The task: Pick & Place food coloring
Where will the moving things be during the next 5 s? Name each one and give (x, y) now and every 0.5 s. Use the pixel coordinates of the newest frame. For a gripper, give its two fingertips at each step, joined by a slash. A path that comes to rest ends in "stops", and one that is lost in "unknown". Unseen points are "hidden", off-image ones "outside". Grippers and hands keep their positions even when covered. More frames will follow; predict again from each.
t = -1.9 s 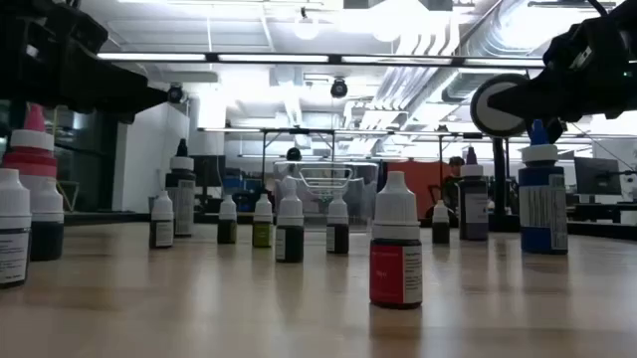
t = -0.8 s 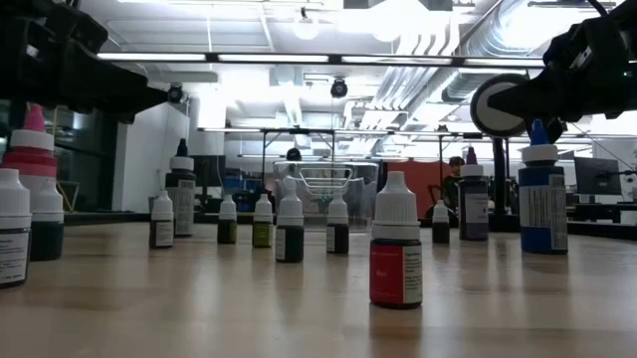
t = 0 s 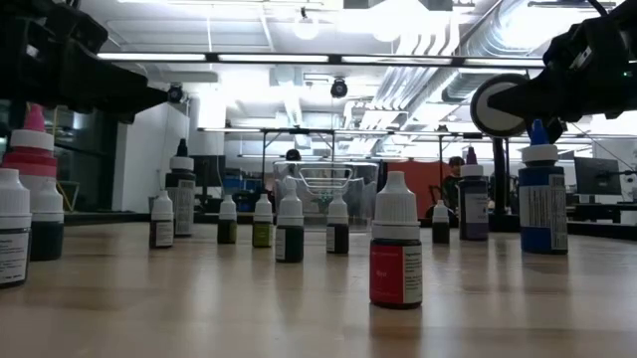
robot's right gripper: (487, 107)/(487, 107) (487, 107)/(487, 107) (487, 107)/(487, 107) (487, 107)/(487, 107) (486, 87)/(486, 87) (495, 55)/(495, 55) (454, 43)/(454, 43) (431, 95)/(431, 95) (427, 126)/(427, 126) (442, 157)/(433, 160) (450, 187)/(438, 192)

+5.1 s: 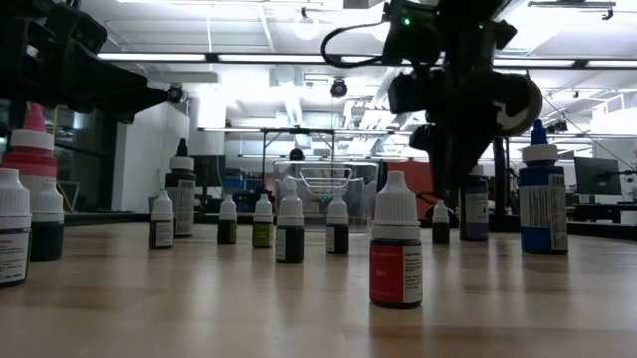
small dark dropper bottle with white cap: (440, 223) (440, 223) (440, 223) (440, 223) (440, 223) (440, 223) (439, 222) (420, 188) (374, 105) (336, 135) (306, 162)
robot's right gripper: (451, 194)/(439, 199) (450, 210)/(438, 212) (445, 215)/(434, 217) (444, 216)/(437, 217) (444, 216)/(437, 217) (444, 216)/(437, 217) (443, 216)/(439, 217) (428, 188)/(426, 189) (374, 99)/(374, 101) (330, 117)/(332, 118) (302, 161)/(306, 162)

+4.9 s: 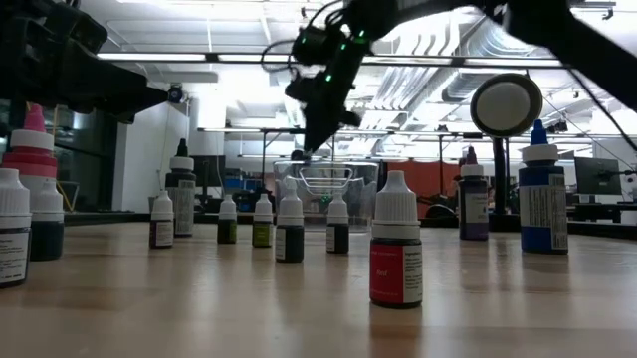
small dark dropper bottle with white cap: (306, 158) (307, 176) (310, 192) (313, 202) (314, 206) (314, 207) (314, 208) stops
robot's right gripper: (305, 152)/(309, 153) (304, 180)/(308, 181) (302, 188)/(306, 189) (306, 201)/(311, 202) (306, 201)/(310, 202) (302, 199)/(306, 200) (301, 199)/(304, 199) (298, 204)/(305, 205) (296, 190)/(304, 191) (309, 133)/(315, 134) (339, 60)/(342, 65)

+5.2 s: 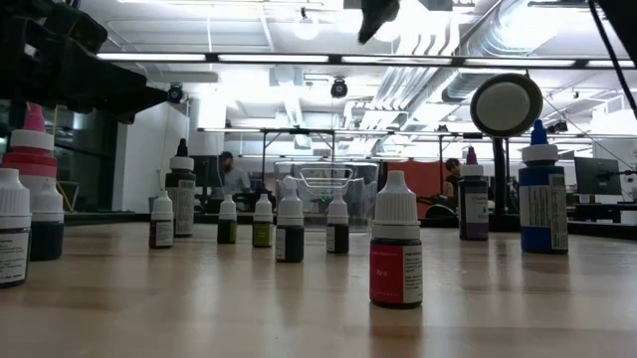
robot's right gripper: (364, 34)/(363, 41) outside/(432, 14) (454, 113)/(444, 124) (416, 173)/(407, 176) (394, 186)/(383, 191) (392, 196)/(383, 201) (392, 208)/(382, 212) (388, 211)/(379, 214) (384, 219)/(377, 221) (387, 220)/(383, 222) (386, 219)/(383, 220)

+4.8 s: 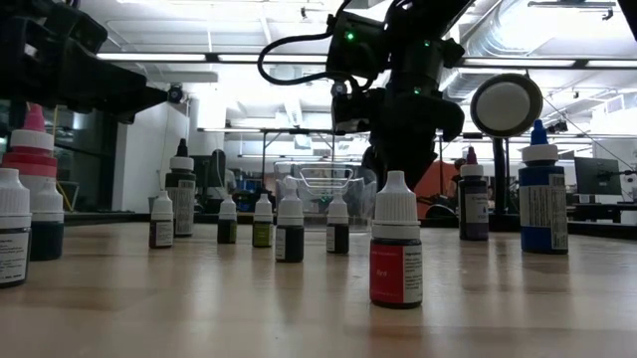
small dropper bottle with pink label: hidden hidden (355, 72) (356, 70) (336, 93) (318, 132) (318, 158) (318, 181) (318, 196) (318, 201) (317, 206)
robot's right gripper: (387, 220)/(383, 221) (380, 187)/(378, 189) (356, 89)/(356, 94) (365, 56)/(365, 61) (333, 86)/(336, 90) (314, 133)/(318, 136) (319, 158)/(322, 159) (316, 182)/(319, 183) (312, 196)/(314, 197) (309, 203)/(312, 204) (307, 207)/(309, 207)

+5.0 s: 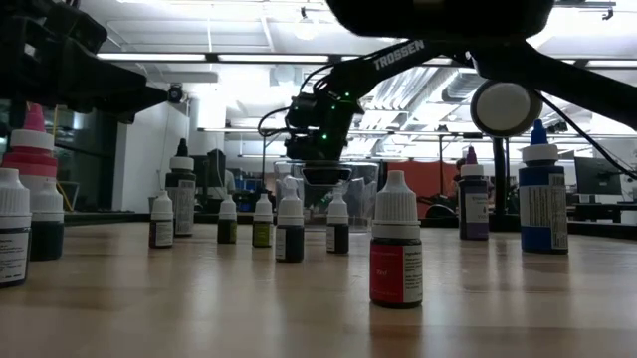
robot's right gripper: (307, 207)/(309, 207) (304, 208)/(307, 209) (302, 209)/(305, 210) (302, 209)/(305, 210) (298, 209)/(305, 211) (301, 202)/(308, 203) (303, 182)/(310, 184) (327, 146)/(331, 149) (354, 97)/(355, 104) (424, 59)/(419, 69) (517, 85)/(505, 97)

